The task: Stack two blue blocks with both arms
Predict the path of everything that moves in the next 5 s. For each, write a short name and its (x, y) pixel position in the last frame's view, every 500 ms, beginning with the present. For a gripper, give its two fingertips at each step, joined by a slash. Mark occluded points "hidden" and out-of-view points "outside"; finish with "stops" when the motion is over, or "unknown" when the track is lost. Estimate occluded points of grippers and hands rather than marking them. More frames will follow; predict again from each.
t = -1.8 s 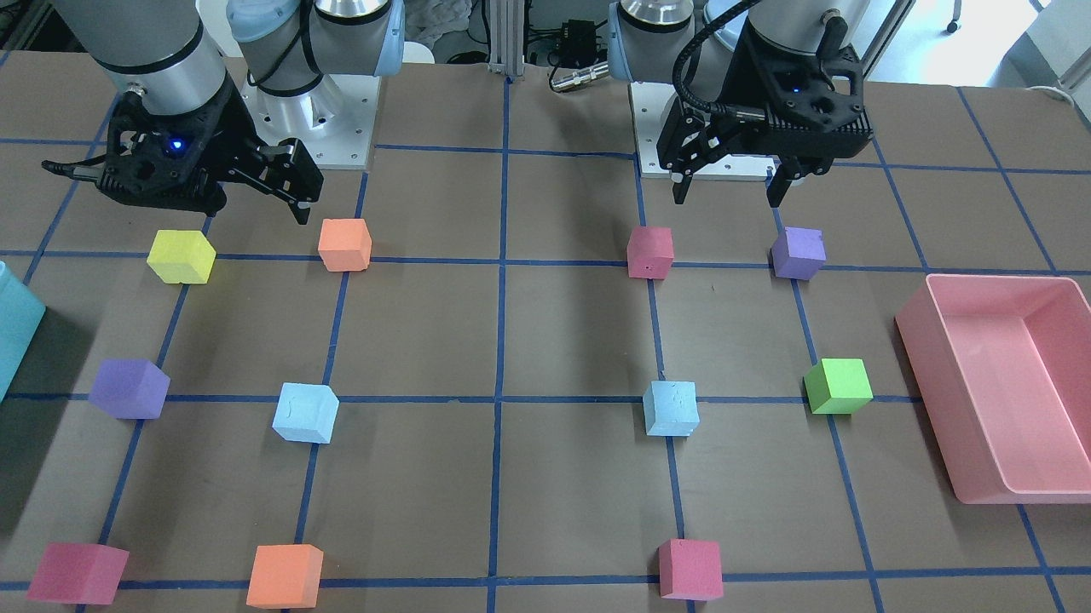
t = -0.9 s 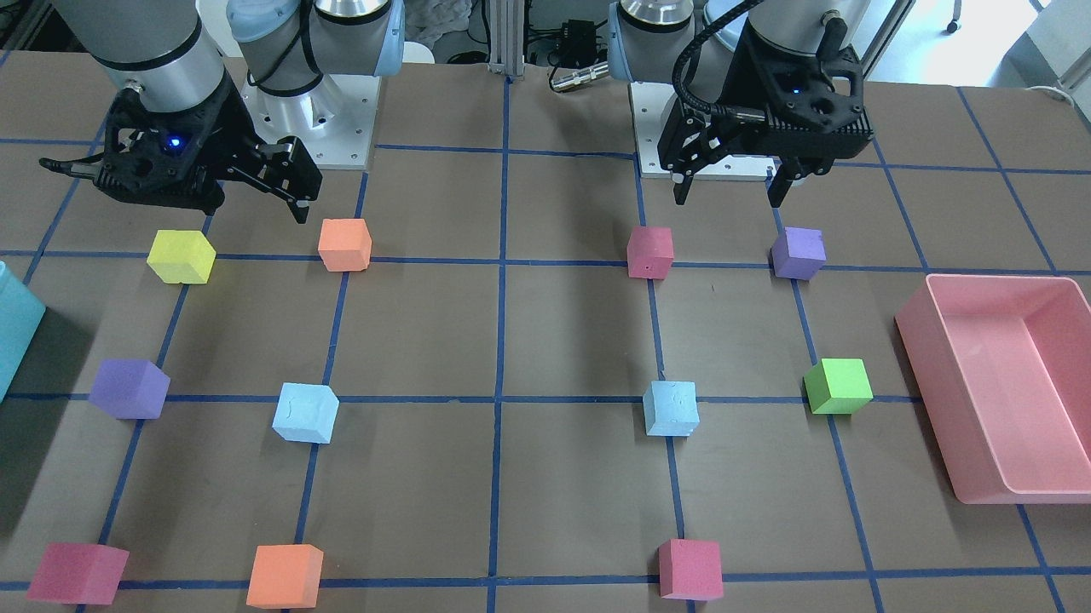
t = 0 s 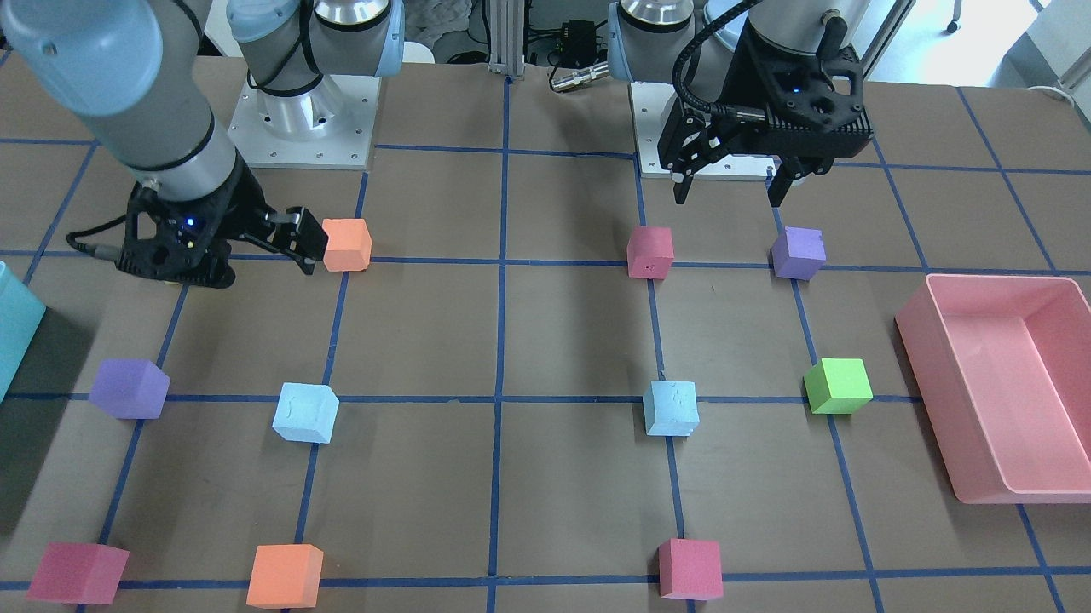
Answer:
robot's left gripper: (767, 206)/(682, 202) (767, 206)/(682, 202) (767, 206)/(682, 202) (767, 206)/(682, 202) (767, 206)/(682, 202) (767, 206)/(682, 202) (767, 206)/(682, 202) (767, 206)/(681, 203) (769, 249)/(685, 246) (756, 355)/(678, 354) (730, 407)/(660, 407)
robot's right gripper: (309, 270)/(231, 260) (317, 386)/(243, 380) (322, 425)/(253, 422) (330, 427)/(264, 423) (320, 426)/(282, 423) (368, 392)/(333, 387) (495, 326)/(463, 319) (523, 311)/(492, 307) (523, 314)/(493, 310) (522, 315)/(492, 311) (532, 316)/(481, 310)

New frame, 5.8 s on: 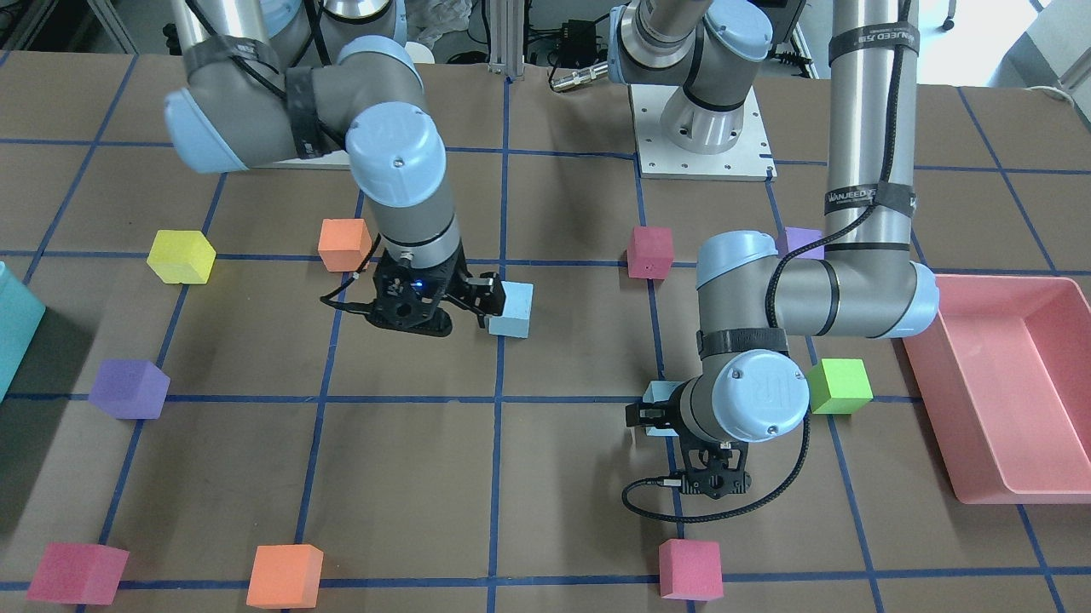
light blue block: (670, 409) (639, 390) (608, 371) (580, 354) hidden hidden hidden hidden hidden (510, 288) (510, 288)
robot's left gripper: (700, 417)/(640, 418) (686, 417)/(648, 417) (666, 403)/(631, 404) (586, 350)/(548, 349) (530, 300)/(494, 297) (524, 291)/(490, 290) (524, 296)/(490, 294) (534, 296)/(481, 294) (541, 294)/(476, 291) (585, 231)/(505, 230) (615, 196)/(530, 192)
robot's right gripper: (482, 322)/(418, 312) (408, 276)/(336, 270) (358, 253)/(283, 247) (330, 238)/(250, 233) (320, 230)/(238, 224) (321, 225)/(240, 219) (316, 220)/(234, 213) (300, 217)/(216, 208) (298, 216)/(214, 206) (300, 215)/(215, 206) (307, 213)/(222, 206)

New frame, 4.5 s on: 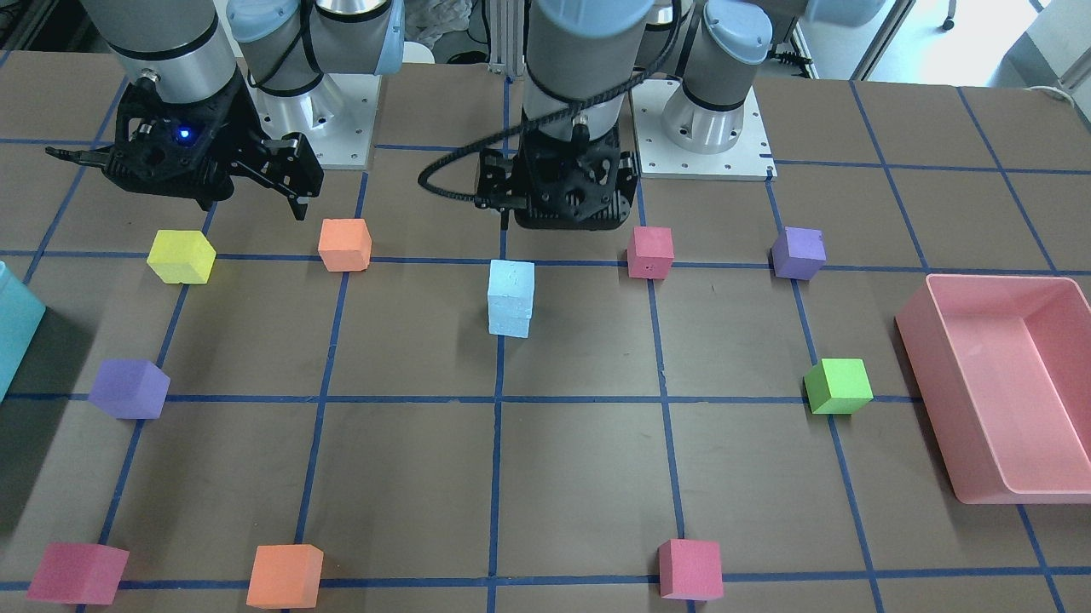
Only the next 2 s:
robot's left gripper: (586, 227)/(507, 226) (617, 197)/(532, 193) (722, 232)/(632, 224) (773, 218)/(686, 210) (771, 218)/(686, 211)

